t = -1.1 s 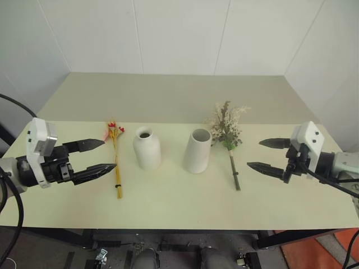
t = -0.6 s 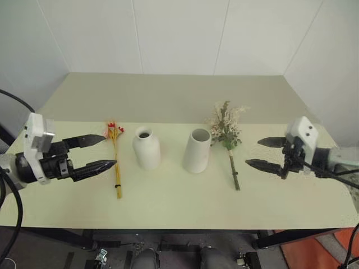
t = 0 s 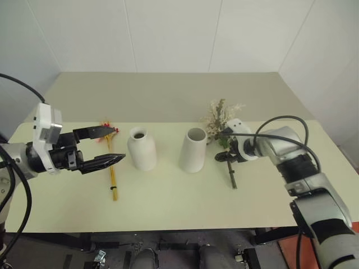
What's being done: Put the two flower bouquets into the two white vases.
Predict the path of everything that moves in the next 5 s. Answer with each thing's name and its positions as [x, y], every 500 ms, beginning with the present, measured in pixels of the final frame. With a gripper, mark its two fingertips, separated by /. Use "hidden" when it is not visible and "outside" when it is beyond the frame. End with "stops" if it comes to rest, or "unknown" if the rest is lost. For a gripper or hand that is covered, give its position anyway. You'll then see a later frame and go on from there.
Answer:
cream and green dried bouquet: [224, 137] [227, 128] [239, 30] [209, 57] [194, 83] [202, 89] [209, 92] stops
yellow bouquet with red flowers: [111, 156] [111, 156] [111, 156] [111, 156] [111, 156] [111, 156] [109, 157] [101, 103] [125, 54] [144, 49] [141, 53]
left gripper: [116, 129]/[126, 155] [114, 133]/[125, 159] [118, 129]/[127, 154] [117, 129]/[126, 154] [112, 134]/[122, 158] [91, 162]/[109, 173] [108, 163]/[114, 169] [104, 125]/[106, 126] [129, 82]/[133, 83] [147, 76]/[151, 77] [145, 83]/[149, 84]
right gripper: [219, 136]/[215, 157] [231, 137]/[229, 143] [224, 40]/[220, 40] [206, 72]/[194, 75] [205, 106]/[188, 115] [229, 128]/[219, 150] [227, 128]/[222, 153] [228, 129]/[222, 154] [228, 131]/[222, 156] [230, 132]/[224, 158] [232, 133]/[225, 159]

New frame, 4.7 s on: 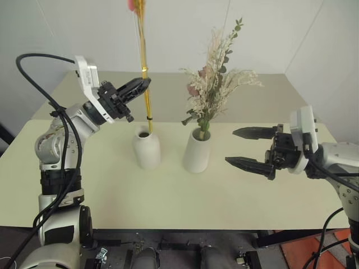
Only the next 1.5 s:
yellow bouquet with red flowers: [144, 50] [139, 55] [146, 87] [149, 95]
left gripper: [147, 79]/[151, 80] [144, 85]/[147, 86] [123, 113]/[134, 125] [106, 133]/[114, 156]
right gripper: [232, 132]/[225, 159] [232, 133]/[225, 159] [234, 134]/[226, 161] [239, 136]/[232, 160]

